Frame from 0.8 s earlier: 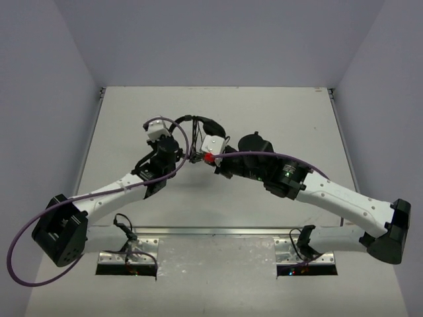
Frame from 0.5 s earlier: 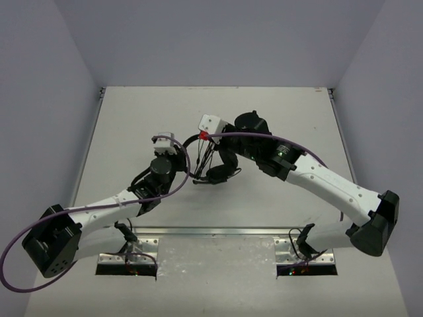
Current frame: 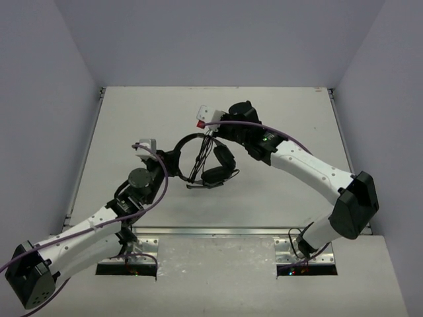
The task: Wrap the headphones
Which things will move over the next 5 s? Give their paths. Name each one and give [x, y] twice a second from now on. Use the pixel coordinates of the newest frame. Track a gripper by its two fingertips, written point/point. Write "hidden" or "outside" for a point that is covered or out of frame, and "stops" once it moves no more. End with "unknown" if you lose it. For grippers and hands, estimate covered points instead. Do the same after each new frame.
black headphones with cable: [208, 161] [217, 144] [225, 129] [223, 122] [227, 143] [226, 168] [226, 196] [225, 198] stops
robot's left gripper: [178, 151]/[179, 151] [190, 128]/[191, 128] [198, 113]/[199, 113] [200, 102]/[201, 102] [217, 117]/[218, 117] [227, 147]/[228, 148] [229, 175]/[229, 176] [226, 176]/[227, 178] [221, 164]/[228, 176] [175, 127]/[197, 127] [98, 145]/[122, 132]
robot's right gripper: [223, 121]/[223, 121] [229, 127]/[232, 123] [238, 134]/[250, 129] [258, 150]/[276, 155] [279, 152]/[301, 157] [278, 156]/[301, 159] [272, 160]/[293, 162] [267, 163]/[287, 163] [265, 162]/[284, 161] [273, 160]/[295, 159] [287, 164]/[313, 161]

